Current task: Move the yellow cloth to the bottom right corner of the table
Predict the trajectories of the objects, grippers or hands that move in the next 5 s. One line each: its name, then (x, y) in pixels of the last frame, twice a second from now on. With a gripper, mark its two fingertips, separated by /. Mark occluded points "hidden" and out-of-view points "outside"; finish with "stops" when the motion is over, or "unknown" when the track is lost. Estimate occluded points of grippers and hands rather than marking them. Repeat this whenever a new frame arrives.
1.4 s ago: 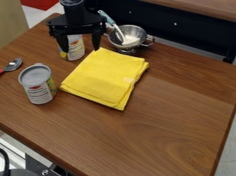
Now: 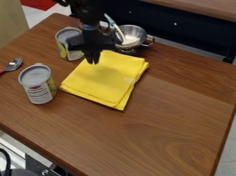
yellow cloth: (105, 78) (106, 81) (108, 85) (112, 94) (121, 113) (128, 129) (127, 133) (124, 135) stops
black robot gripper: (90, 64)/(96, 64) (95, 72)/(100, 73) (100, 81)/(105, 81) (106, 91)/(111, 92) (114, 108)/(119, 109) (120, 123)/(126, 124) (118, 121)/(124, 122) (110, 111)/(116, 112) (106, 97)/(112, 98) (93, 80)/(100, 81) (82, 69)/(94, 69)

